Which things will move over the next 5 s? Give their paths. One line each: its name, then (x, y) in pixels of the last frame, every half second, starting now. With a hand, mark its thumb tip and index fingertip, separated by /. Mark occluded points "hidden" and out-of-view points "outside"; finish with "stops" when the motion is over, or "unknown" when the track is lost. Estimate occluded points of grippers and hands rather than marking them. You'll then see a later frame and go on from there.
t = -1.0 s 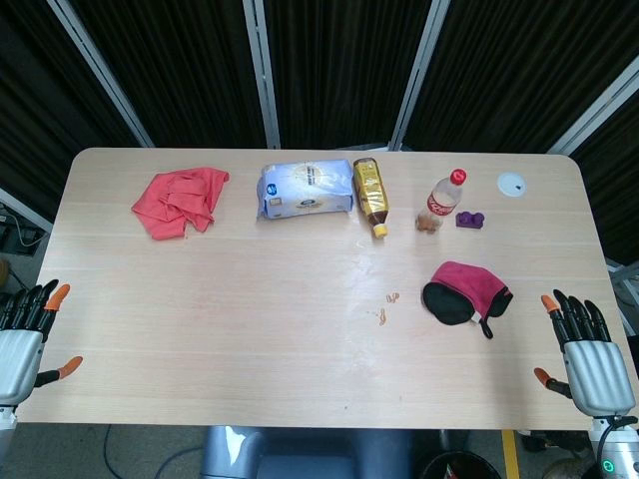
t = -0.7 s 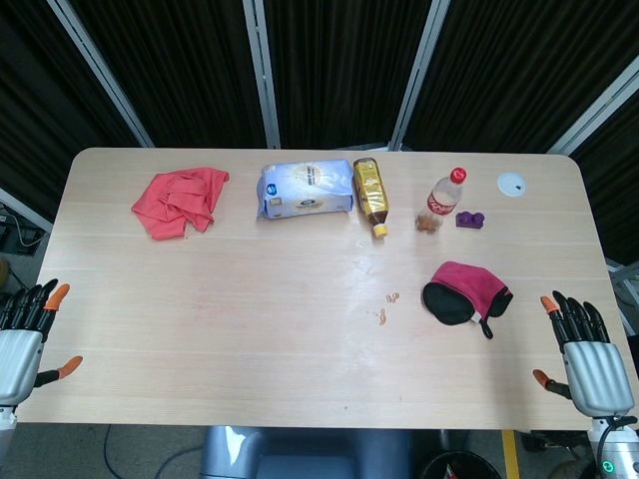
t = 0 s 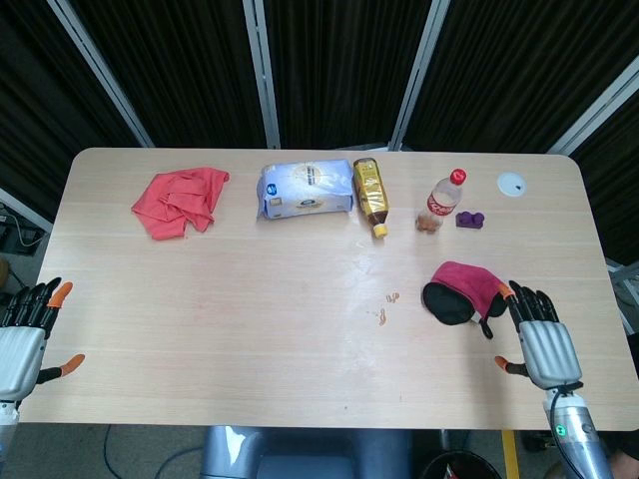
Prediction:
pink and black cloth: (467, 292) (467, 292) (467, 292) (468, 290) (444, 296) (379, 318) (382, 318) (441, 291) (438, 291) (353, 322) (418, 298)
right robot hand: (495, 357)/(499, 284) (451, 323)/(457, 257) (450, 313)/(462, 253) (453, 303)/(463, 258) (435, 303)/(439, 278) (374, 325)/(372, 305) (373, 324)/(370, 305) (433, 295)/(435, 275) (428, 296)/(428, 277) (346, 328)/(342, 310) (408, 303)/(407, 283)

